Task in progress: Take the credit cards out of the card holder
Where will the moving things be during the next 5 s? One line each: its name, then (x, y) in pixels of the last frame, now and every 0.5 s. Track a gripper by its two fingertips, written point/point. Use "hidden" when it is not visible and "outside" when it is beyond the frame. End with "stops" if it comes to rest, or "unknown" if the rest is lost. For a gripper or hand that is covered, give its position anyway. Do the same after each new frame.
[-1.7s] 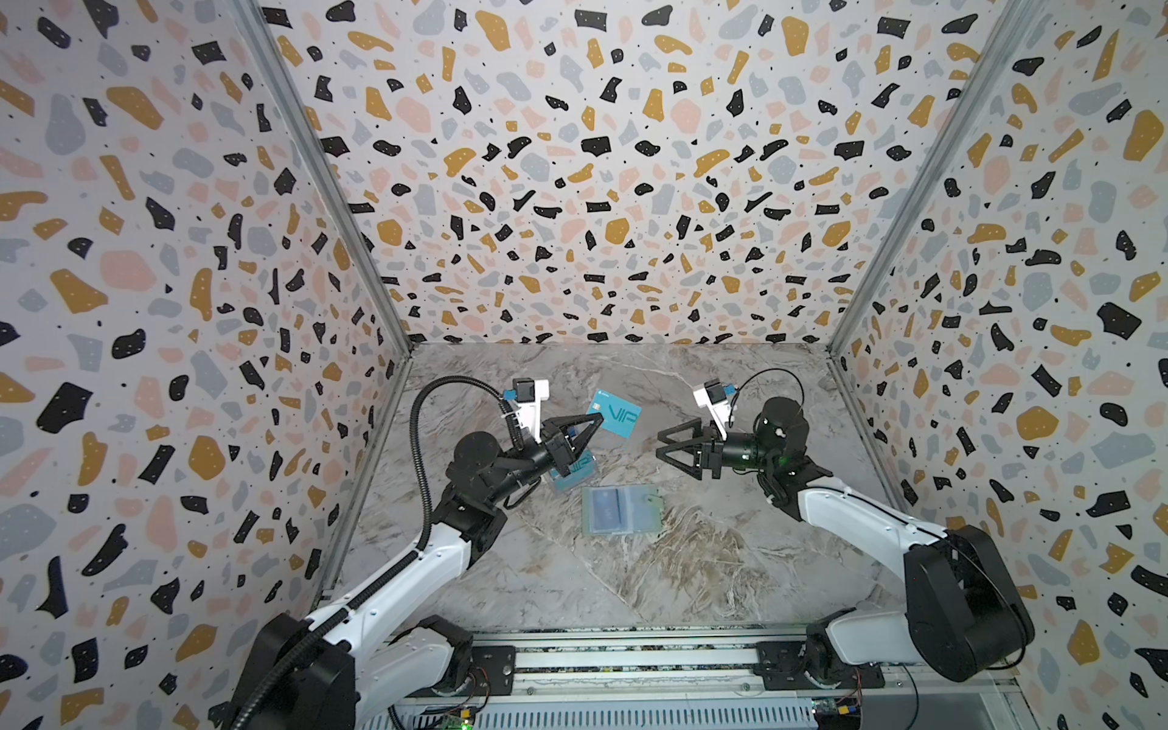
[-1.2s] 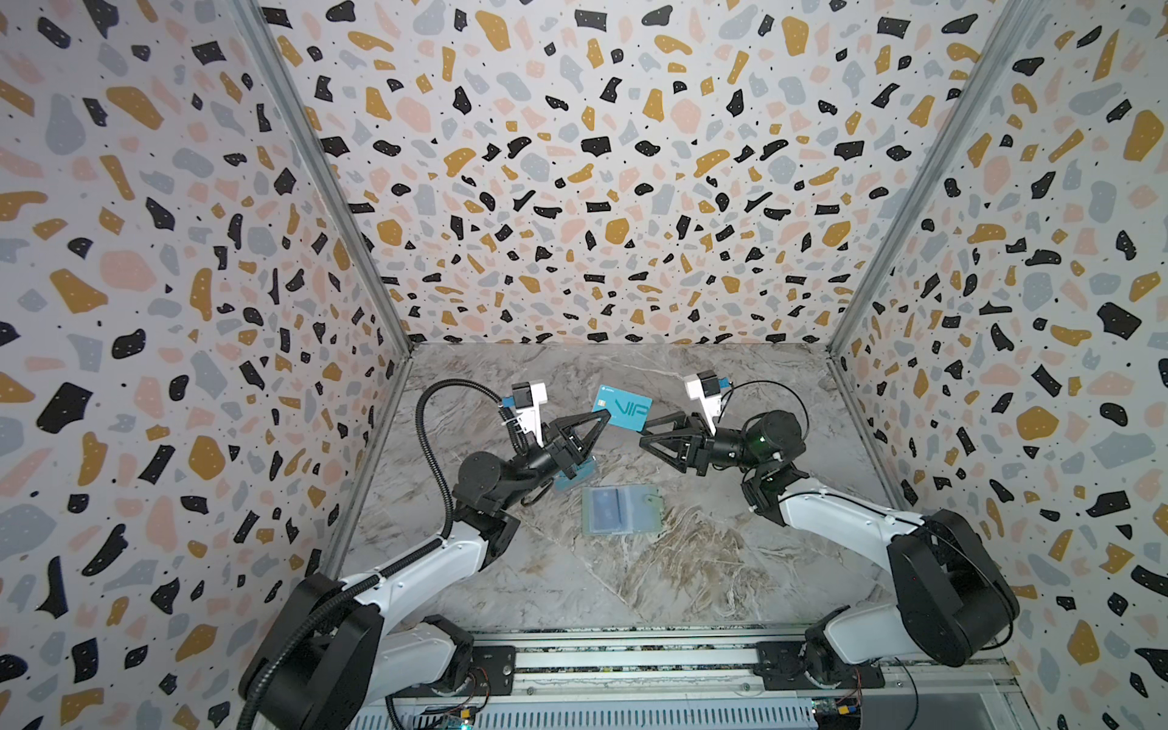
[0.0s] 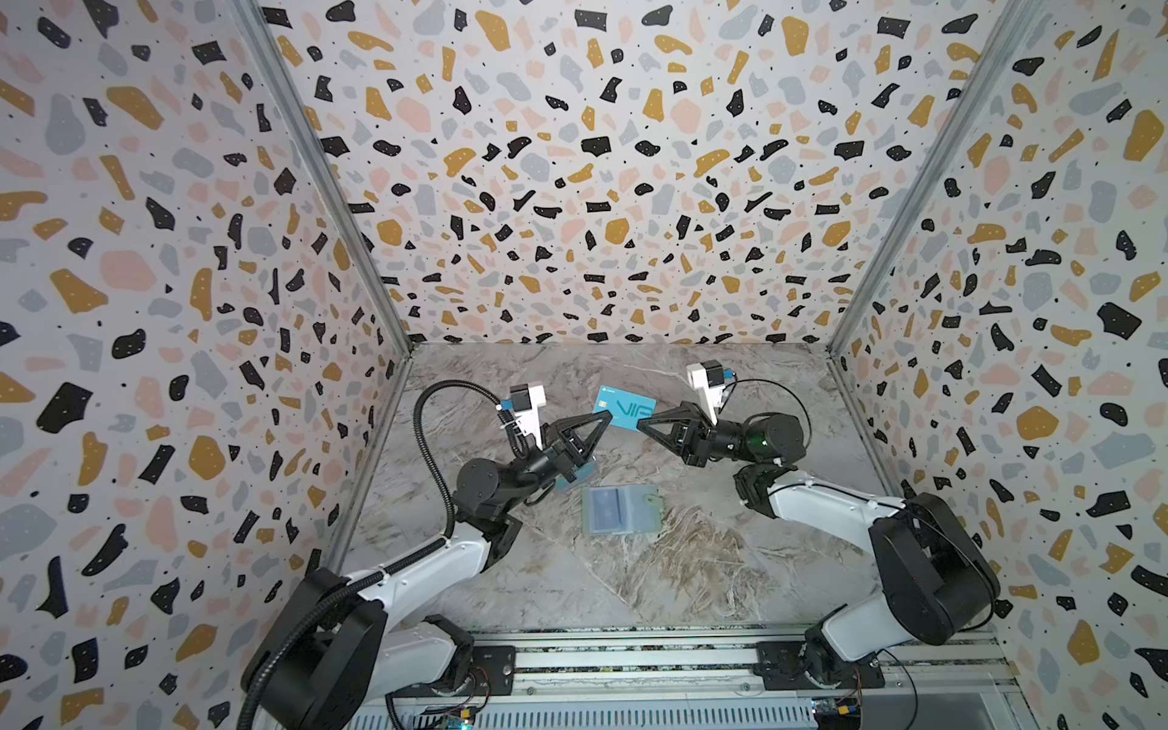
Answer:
teal VIP card: (626, 407) (622, 411) (620, 439) (617, 469) (615, 494) (613, 501) (612, 504) (610, 507) (606, 501) (587, 477) (574, 469)
robot's left gripper: (608, 412)/(608, 413) (606, 417)/(613, 423) (590, 427)/(609, 438) (585, 456)/(604, 473) (592, 474)/(607, 497) (602, 494)/(610, 516) (606, 503)/(611, 516) (608, 506)/(609, 509) (606, 501)/(606, 501) (582, 476)/(582, 477) (568, 454)/(568, 455)
robot's right gripper: (638, 422)/(638, 421) (636, 423)/(636, 423) (638, 430)/(638, 430) (644, 460)/(644, 460) (630, 501)/(630, 501) (627, 505)/(627, 505) (627, 505)/(627, 505) (627, 505)/(627, 505) (631, 490)/(635, 474) (675, 452)/(694, 433) (696, 442)/(724, 427)

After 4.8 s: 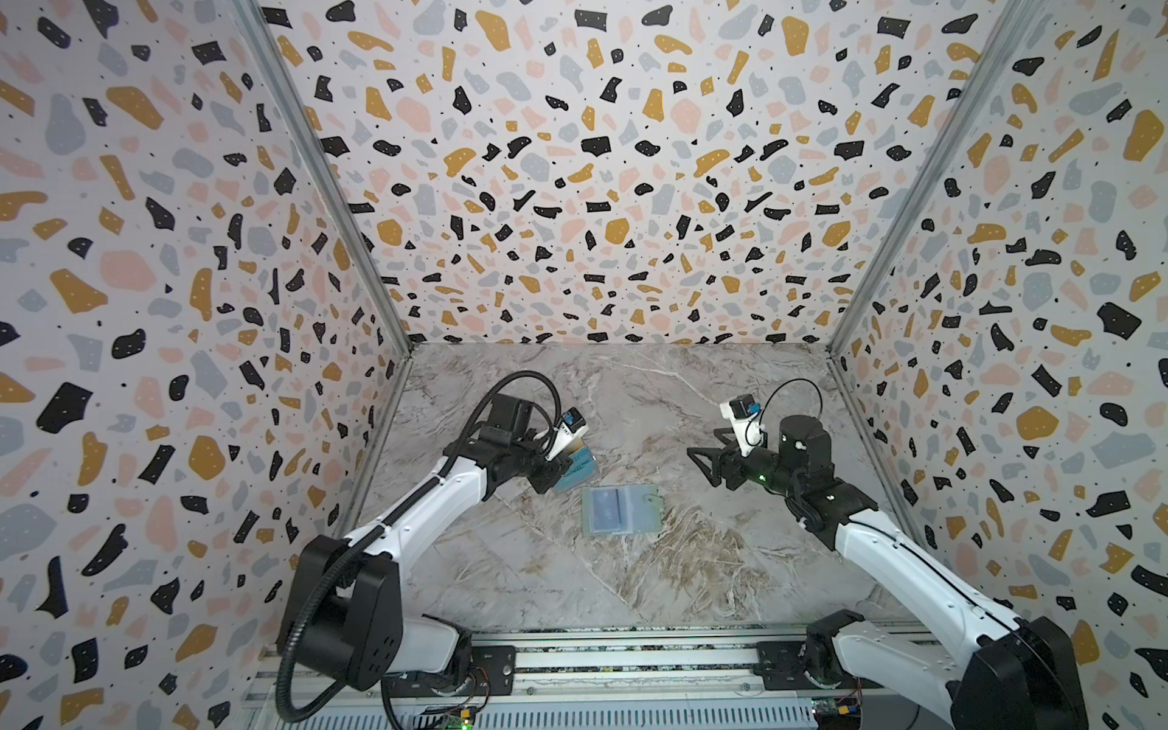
robot's left gripper: (570, 463)/(570, 464) (569, 459)/(570, 459) (571, 459)/(572, 459) (572, 465)/(573, 466) (573, 468)/(574, 468) (574, 463)/(577, 468) (573, 454)/(577, 460) (565, 438)/(572, 446) (583, 472)/(591, 480) (589, 501)/(592, 504) (589, 512)/(589, 512)
robot's right gripper: (689, 450)/(713, 433) (699, 440)/(727, 426) (701, 439)/(730, 425) (703, 438)/(732, 424) (704, 437)/(734, 424) (704, 437)/(733, 424) (704, 437)/(733, 424) (699, 442)/(727, 430) (688, 441)/(715, 431) (649, 469)/(672, 453) (629, 490)/(650, 474)

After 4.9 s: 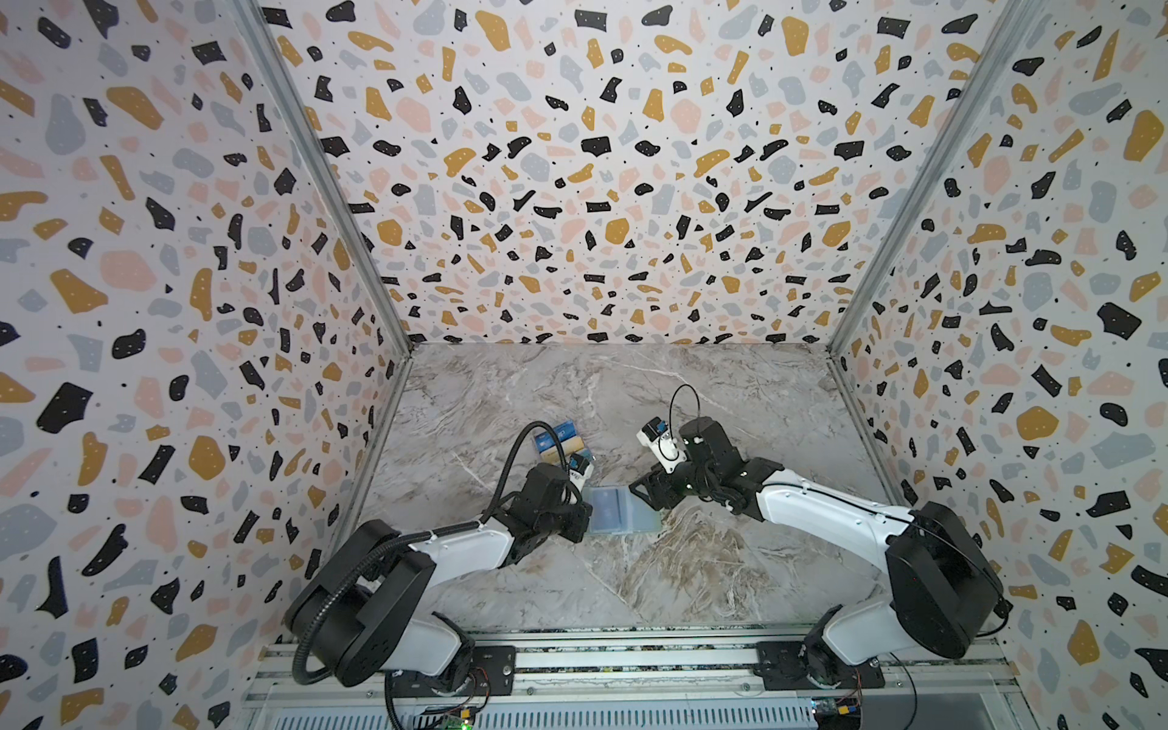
robot's right gripper: (631, 488)/(651, 472) (616, 512)/(636, 493) (603, 525)/(621, 505) (597, 528)/(613, 510) (596, 528)/(611, 510) (602, 520)/(614, 507) (604, 521)/(619, 506) (598, 527)/(618, 506) (595, 525)/(615, 504) (603, 515)/(617, 503) (613, 510)/(627, 499)

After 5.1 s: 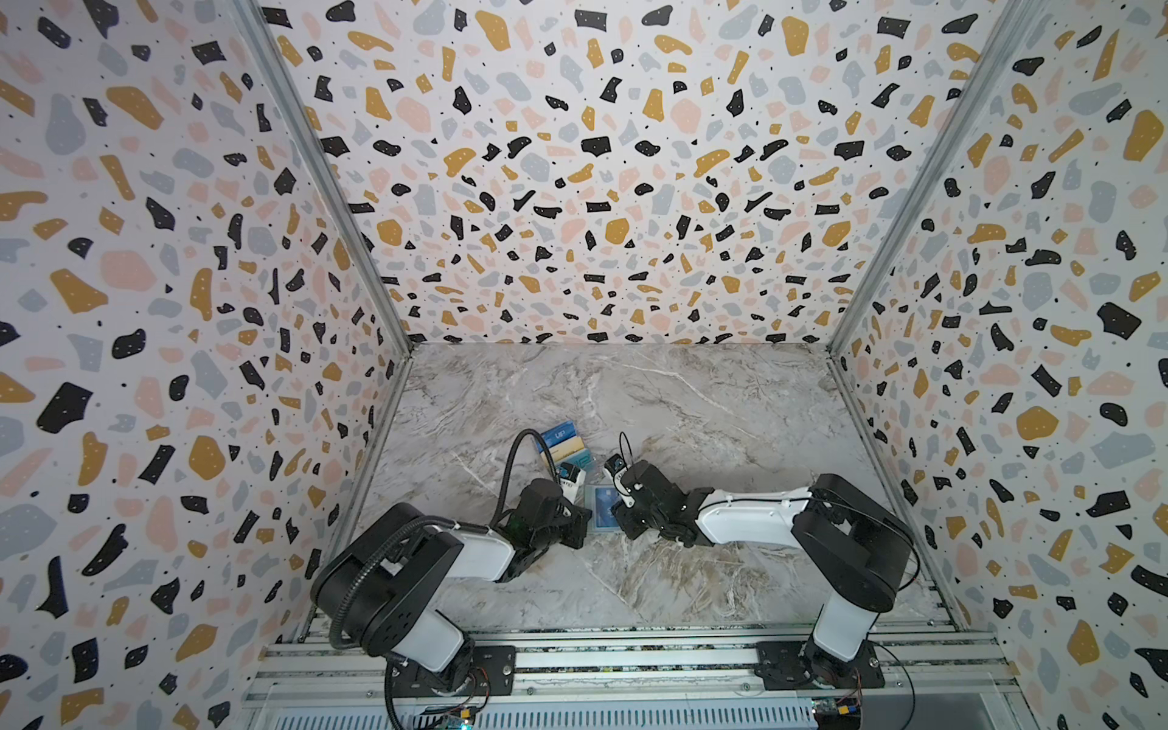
robot's right gripper: (614, 510)/(628, 499) (627, 507)/(643, 497) (638, 500)/(657, 490) (647, 494)/(666, 485) (643, 488)/(662, 478) (620, 495)/(634, 488) (615, 505)/(625, 501) stops

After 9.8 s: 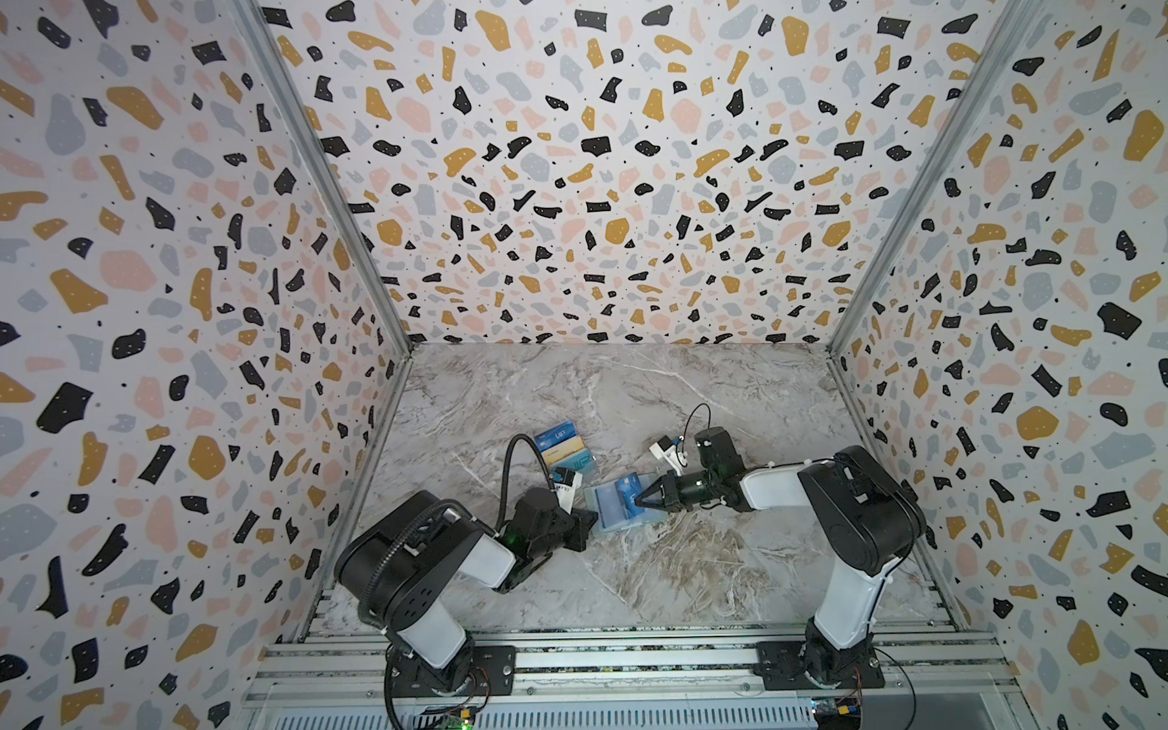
blue VIP card: (631, 495) (636, 483) (641, 472) (642, 471) (642, 478) (639, 490) (636, 502) (635, 508) (635, 513) (632, 503) (624, 474)
robot's left gripper: (596, 518)/(596, 518) (596, 518)/(597, 518) (589, 518)/(599, 521) (589, 495)/(611, 504) (596, 488)/(615, 506) (609, 498)/(621, 519) (615, 502)/(622, 517) (618, 505)/(623, 515) (620, 508)/(622, 512) (619, 502)/(620, 503) (605, 470)/(605, 470)
robot's right gripper: (635, 502)/(636, 502) (643, 495)/(643, 495) (647, 486)/(647, 486) (650, 475)/(651, 475) (649, 486)/(650, 486) (651, 500)/(651, 499) (646, 510)/(646, 509) (644, 518)/(644, 518) (644, 521)/(643, 521) (644, 521)/(641, 510) (651, 496)/(651, 476)

